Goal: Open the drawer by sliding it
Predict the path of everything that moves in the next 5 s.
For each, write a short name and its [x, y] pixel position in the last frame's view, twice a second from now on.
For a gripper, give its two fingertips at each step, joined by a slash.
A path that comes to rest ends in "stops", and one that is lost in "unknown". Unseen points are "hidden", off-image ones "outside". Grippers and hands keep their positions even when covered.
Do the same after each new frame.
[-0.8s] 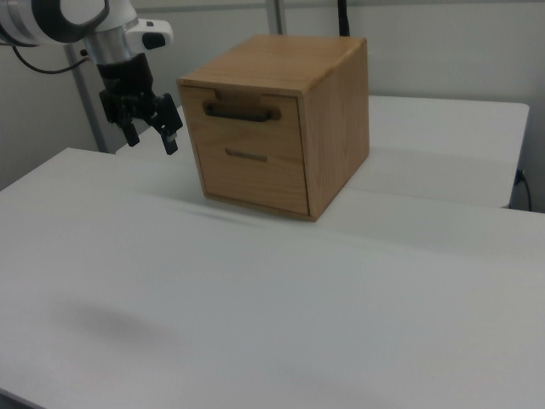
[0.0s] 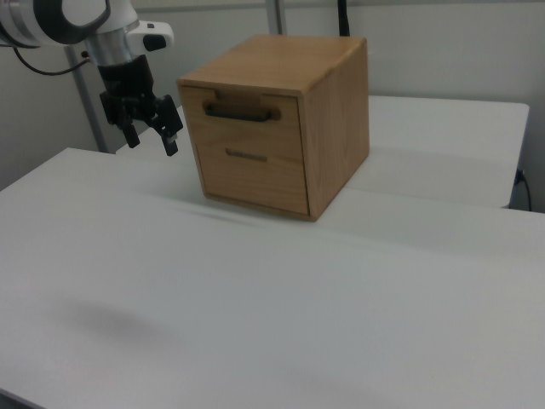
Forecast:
wooden drawer with black handle: [254, 116] [254, 116] [254, 116] [254, 116] [254, 116] [254, 116] [253, 117] [253, 118] [237, 131] [220, 145] [211, 154]
gripper: [173, 154]/[138, 147] [172, 155]/[138, 147] [175, 145]/[154, 128] [203, 136]/[202, 104] [226, 125]/[227, 96] [235, 129]/[236, 104] [238, 122]/[239, 115] [236, 124]/[236, 116] [208, 146]/[209, 139] [182, 168]/[183, 162] [170, 179]/[171, 173]

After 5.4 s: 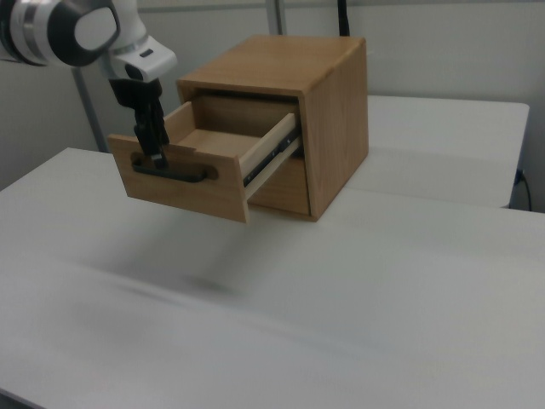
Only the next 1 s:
gripper: [165, 167]/[166, 147] [148, 147]/[139, 125] [168, 147]/[133, 138]

